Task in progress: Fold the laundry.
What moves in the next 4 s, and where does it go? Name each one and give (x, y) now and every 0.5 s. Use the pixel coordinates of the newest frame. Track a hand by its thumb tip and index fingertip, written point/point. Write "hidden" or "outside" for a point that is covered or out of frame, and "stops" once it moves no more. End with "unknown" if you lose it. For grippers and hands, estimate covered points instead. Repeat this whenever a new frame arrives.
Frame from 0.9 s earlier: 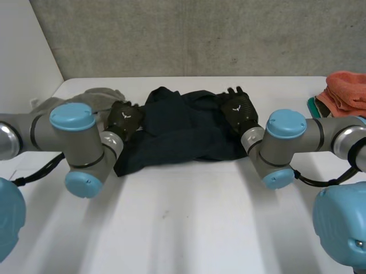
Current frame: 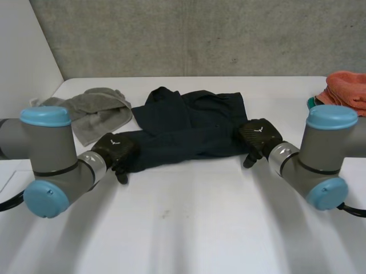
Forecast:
black shorts: (184, 131) (187, 89) (196, 96) (210, 135) (213, 145) (209, 142) (206, 139) (207, 139) (218, 186)
left robot hand: (124, 182)/(135, 155) (107, 80)/(116, 64) (114, 54)/(122, 31) (139, 79)/(145, 37) (150, 133)/(164, 83) (158, 183)/(173, 140) (161, 192)/(173, 160) (167, 175)/(177, 157) (120, 248)/(149, 226)
right robot hand: (246, 166)/(238, 140) (266, 75)/(256, 57) (264, 54)/(258, 28) (249, 78)/(249, 34) (277, 109)/(264, 61) (288, 151)/(272, 117) (287, 176)/(271, 151) (285, 175)/(269, 150) (297, 227)/(279, 207)

